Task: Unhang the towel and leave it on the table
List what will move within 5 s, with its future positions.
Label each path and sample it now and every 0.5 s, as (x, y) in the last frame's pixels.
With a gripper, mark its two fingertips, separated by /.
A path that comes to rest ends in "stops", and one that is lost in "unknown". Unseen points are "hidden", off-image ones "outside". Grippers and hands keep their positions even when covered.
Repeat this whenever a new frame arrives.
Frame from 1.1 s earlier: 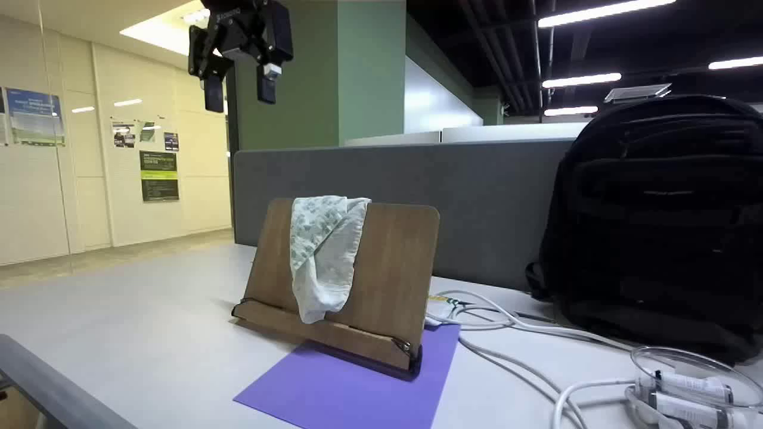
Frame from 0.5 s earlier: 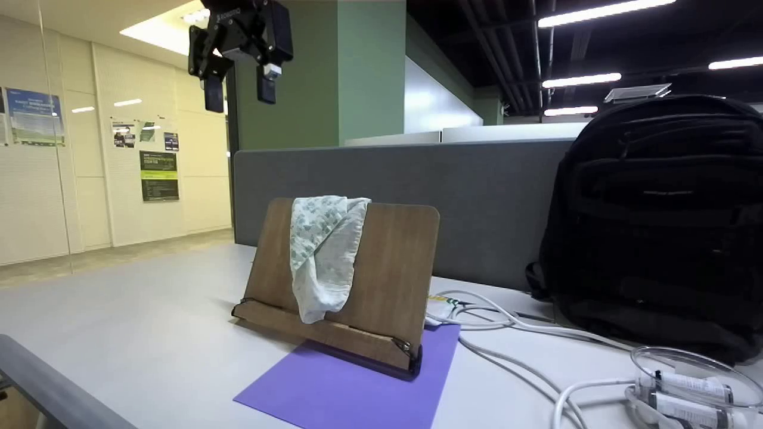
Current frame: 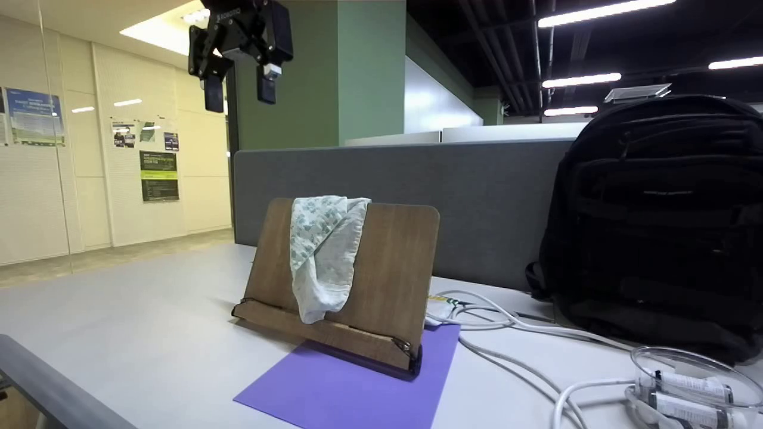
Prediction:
gripper: (266, 102)/(217, 111) (287, 114)/(243, 120) (316, 152)/(277, 153) (341, 173)/(303, 173) (350, 192)/(311, 191) (351, 204)/(313, 202) (345, 218)/(312, 216) (334, 226)/(320, 224) (325, 226)/(325, 226) (329, 215)/(313, 214) (346, 186)/(313, 185)

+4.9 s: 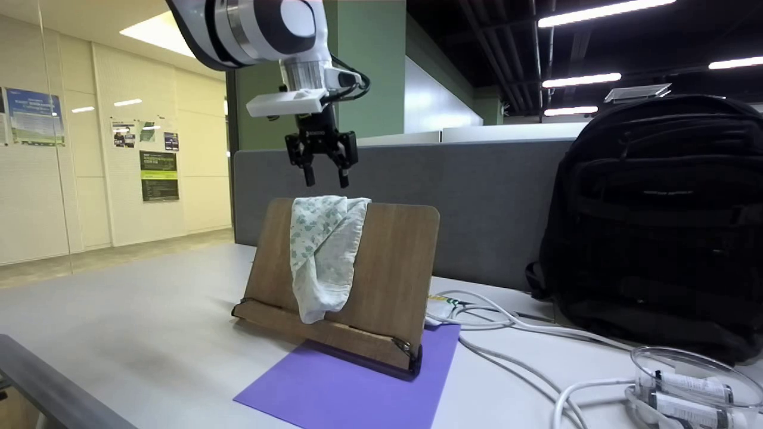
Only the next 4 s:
white towel with green pattern: (324, 251) (324, 251) (324, 251) (324, 251) (323, 252) (313, 266) (275, 309) (254, 346) (259, 375)
gripper: (344, 187)/(313, 186) (353, 188)/(316, 186) (360, 199)/(323, 198) (353, 211)/(329, 209) (342, 215)/(337, 214) (291, 231)/(290, 231) (202, 244)/(200, 244) (193, 249)/(175, 246) (248, 232)/(202, 230)

